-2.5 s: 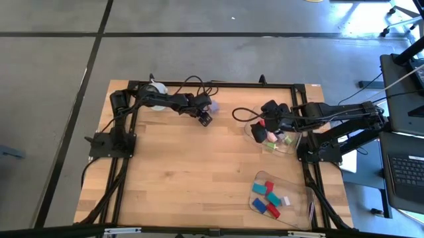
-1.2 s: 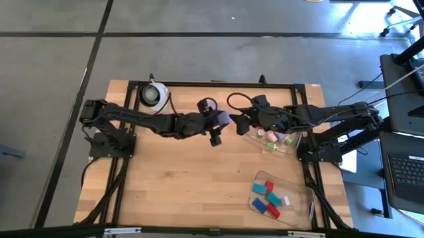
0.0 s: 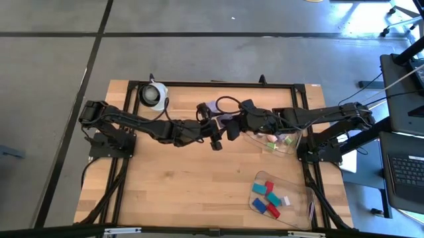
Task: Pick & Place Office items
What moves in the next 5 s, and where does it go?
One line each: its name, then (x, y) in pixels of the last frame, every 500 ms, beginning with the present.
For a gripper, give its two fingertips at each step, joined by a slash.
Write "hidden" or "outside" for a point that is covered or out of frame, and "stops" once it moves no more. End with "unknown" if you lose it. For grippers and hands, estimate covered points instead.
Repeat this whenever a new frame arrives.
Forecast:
lavender rectangular block: (225, 120) (226, 122) (243, 119) hidden hidden hidden hidden hidden hidden (272, 138) (272, 138)
robot's left gripper: (226, 113)/(231, 124) (226, 114)/(232, 128) (222, 111)/(230, 125) (220, 111)/(227, 124) (218, 110)/(225, 123) (217, 107)/(225, 120) (217, 107)/(225, 118) (216, 109)/(224, 119) (216, 107)/(223, 116) (209, 99)/(215, 108) (213, 101)/(217, 110)
robot's right gripper: (222, 122)/(226, 119) (223, 122)/(227, 120) (240, 119)/(243, 117) (271, 119)/(276, 117) (280, 126)/(285, 124) (271, 138)/(276, 137) (271, 138)/(277, 137) (265, 138)/(277, 136) (256, 118)/(269, 113) (260, 100)/(273, 93) (264, 95)/(277, 87)

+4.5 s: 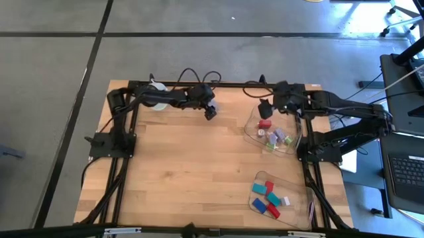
lavender rectangular block: (272, 138) (272, 138) (272, 138) (272, 138) (272, 138) (272, 138) (271, 138) (263, 135) stops
lavender cube: (213, 106) (213, 106) (213, 104) (211, 102) (212, 101) (214, 100) (221, 94) (225, 90) (229, 99) (231, 104) (231, 107)
robot's left gripper: (209, 99)/(215, 108) (213, 101)/(217, 110) (213, 98)/(218, 107) (211, 96)/(216, 105) (210, 97)/(216, 105) (213, 98)/(218, 104) (221, 89)/(227, 97) (225, 81)/(231, 93) (229, 91)/(234, 104) (230, 96)/(235, 109) (231, 99)/(236, 113)
robot's right gripper: (260, 100)/(273, 93) (264, 95)/(277, 87) (265, 93)/(278, 85) (265, 94)/(277, 86) (265, 95)/(276, 86) (264, 95)/(276, 86) (262, 94)/(274, 85) (259, 94)/(270, 88) (247, 98)/(257, 92) (239, 102)/(246, 96) (226, 106)/(232, 100)

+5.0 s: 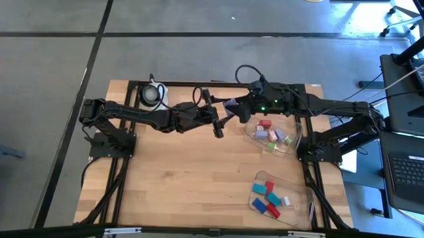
lavender cube: (231, 107) (230, 106) (230, 106) (236, 105) (253, 98) (263, 97) (260, 120) (258, 125) (256, 126) stops
robot's left gripper: (231, 99)/(236, 113) (231, 99)/(235, 112) (230, 99)/(235, 113) (227, 98)/(234, 113) (221, 94)/(229, 107) (220, 91)/(228, 105) (218, 88)/(227, 100) (219, 86)/(227, 99) (219, 86)/(227, 99) (219, 88)/(227, 101) (224, 103)/(226, 116)
robot's right gripper: (226, 106)/(232, 100) (227, 106)/(230, 103) (227, 106)/(230, 104) (232, 106)/(234, 104) (250, 97)/(253, 94) (260, 97)/(263, 94) (256, 122)/(258, 120) (253, 130)/(256, 130) (256, 127)/(260, 127) (254, 127)/(261, 127) (252, 132)/(260, 132)

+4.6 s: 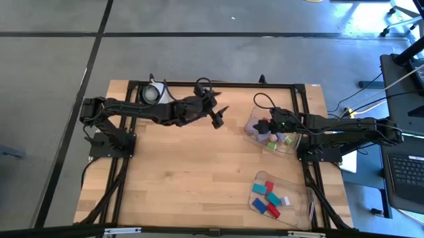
robot's left gripper: (220, 91)/(228, 104) (219, 99)/(221, 113) (188, 93)/(191, 106) (182, 103)/(183, 113) (173, 106)/(175, 115) (166, 107)/(167, 115) (168, 110)/(170, 118) (166, 108)/(170, 114) (163, 104)/(168, 110) (142, 93)/(153, 96) (140, 93)/(152, 96)
robot's right gripper: (253, 127)/(261, 126) (252, 135)/(260, 133) (250, 135)/(256, 130) (245, 135)/(248, 127) (246, 131)/(249, 123) (253, 127)/(256, 119) (261, 124)/(264, 116) (265, 122)/(269, 114) (260, 127)/(262, 120) (264, 115)/(271, 110) (264, 115)/(270, 111)

